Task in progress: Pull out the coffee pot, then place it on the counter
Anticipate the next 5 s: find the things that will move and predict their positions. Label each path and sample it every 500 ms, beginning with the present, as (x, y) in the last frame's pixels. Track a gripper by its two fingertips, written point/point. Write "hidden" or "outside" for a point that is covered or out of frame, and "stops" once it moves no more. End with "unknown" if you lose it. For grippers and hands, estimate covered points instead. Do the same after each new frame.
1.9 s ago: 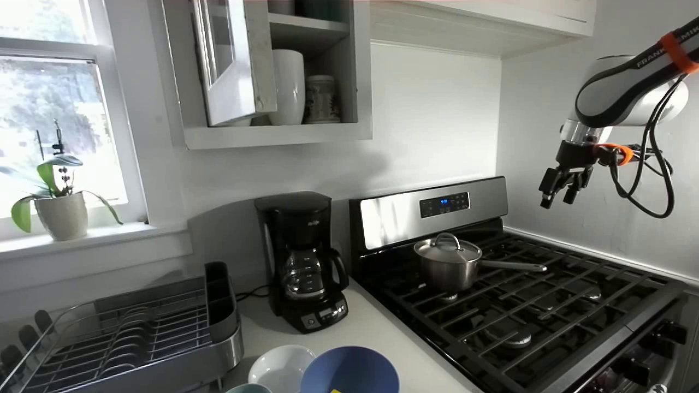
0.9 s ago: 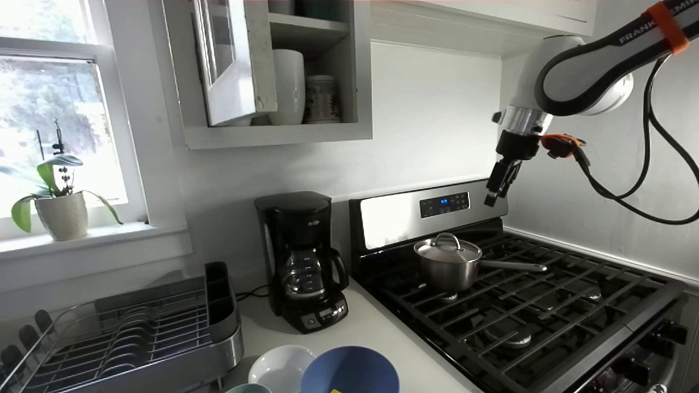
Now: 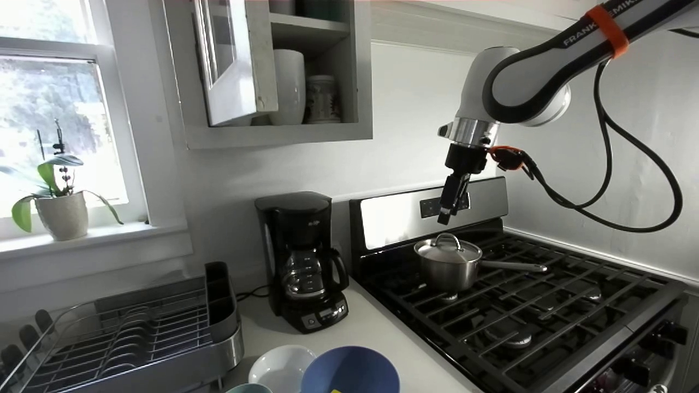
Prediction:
gripper: (451, 214)/(442, 222) (448, 213)/(440, 222) (418, 216)/(407, 226) (395, 235)/(380, 248) (383, 249)/(367, 263) (382, 247)/(366, 261) (366, 243)/(348, 255) (350, 253)/(332, 266) (341, 255)/(326, 267) (333, 261)/(327, 267) (331, 261)/(325, 266)

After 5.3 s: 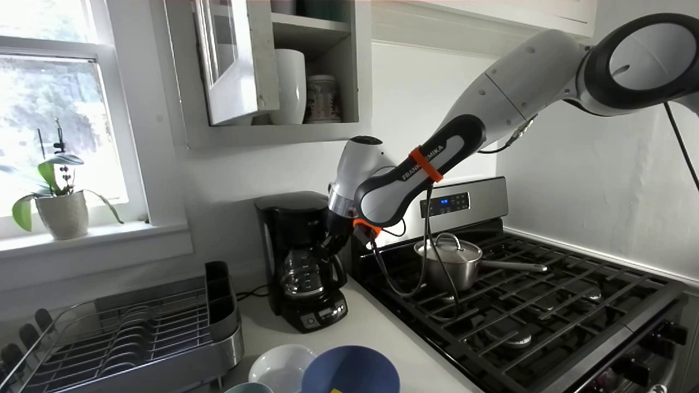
glass coffee pot with black handle: (308, 273) (311, 275) (313, 277) (323, 278) (336, 280) (347, 285) (354, 292) (360, 299) (364, 307) (366, 310) (368, 311)
gripper: (331, 260)/(325, 265) (329, 259)/(323, 264) (334, 260)/(328, 265) (347, 269)/(341, 274) (365, 280)/(359, 285) (373, 293)/(367, 297) (382, 307)/(377, 312) (389, 313)/(385, 318) (393, 319)/(389, 324) (396, 322)/(391, 327) (398, 324)/(394, 329)

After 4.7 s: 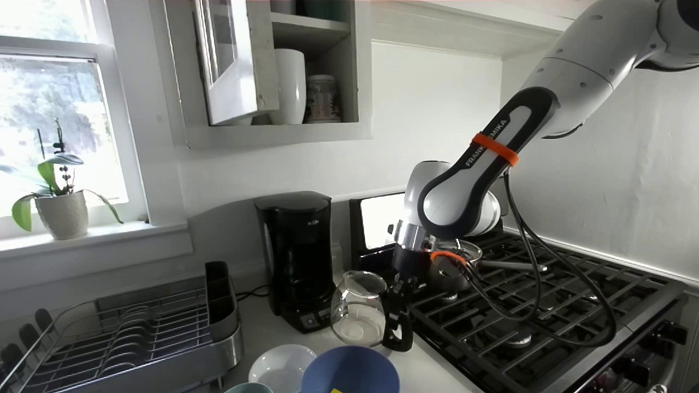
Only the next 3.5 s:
glass coffee pot with black handle: (367, 310) (368, 312) (375, 316) (383, 319) (387, 320) stops
gripper: (396, 322)/(392, 327) (399, 325)/(395, 330) (404, 325)/(401, 330) (413, 324)/(410, 329) (424, 321)/(420, 328) (432, 306)/(423, 319) (445, 257)/(428, 271) (435, 191)/(414, 208)

